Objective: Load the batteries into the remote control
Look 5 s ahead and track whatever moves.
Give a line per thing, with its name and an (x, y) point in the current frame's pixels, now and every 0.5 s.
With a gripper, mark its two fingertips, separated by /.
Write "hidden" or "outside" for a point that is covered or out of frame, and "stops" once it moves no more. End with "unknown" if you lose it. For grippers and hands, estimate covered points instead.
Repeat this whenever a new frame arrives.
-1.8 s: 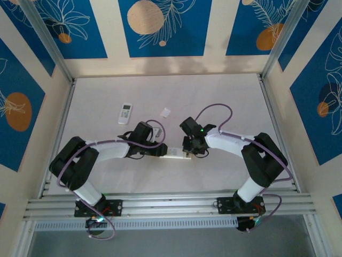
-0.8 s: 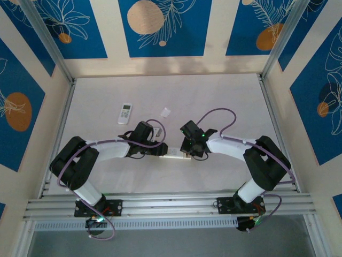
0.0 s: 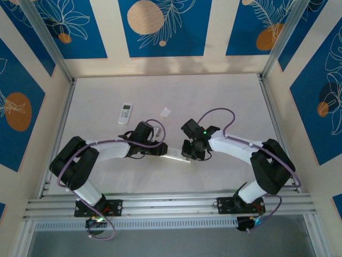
robot's right gripper: (187, 156)/(188, 156) (189, 150)/(193, 151) (187, 153)/(190, 154) (188, 152)/(189, 153) (187, 152)/(188, 153) (186, 154)/(189, 155) (185, 153)/(189, 155) (185, 153)/(189, 154) (188, 154)/(189, 154) (189, 152)/(193, 153) (191, 154)/(194, 154)

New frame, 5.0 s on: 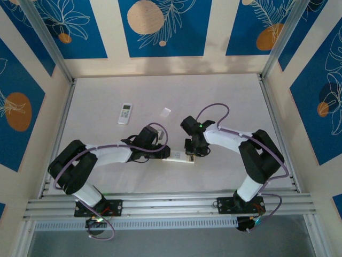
robot's left gripper: (163, 153)/(169, 153) (162, 153)/(169, 153) (161, 152)/(168, 152) (161, 152)/(168, 152) (162, 152)/(169, 152) (162, 152)/(169, 152) (162, 152)/(169, 152) (162, 152)/(169, 152) (162, 152)/(169, 152) (162, 152)/(169, 152) (160, 146)/(170, 147)

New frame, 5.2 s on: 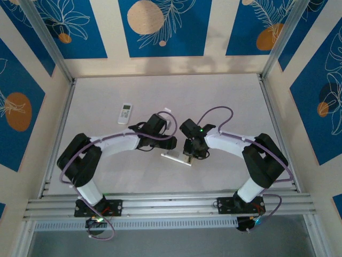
robot's left gripper: (163, 142)/(174, 144) (161, 150)/(169, 152) (161, 153)/(166, 153) stops

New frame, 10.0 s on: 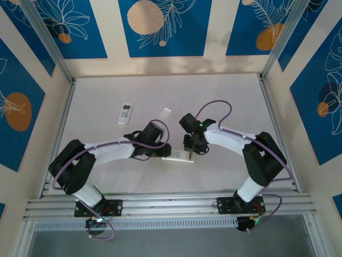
robot's right gripper: (189, 149)/(193, 149) (190, 151)/(193, 152) (190, 153)/(192, 153) (190, 154)/(191, 154) (190, 154)/(191, 154) (190, 155)/(191, 155) (189, 157)/(192, 158) (191, 152)/(195, 154) stops

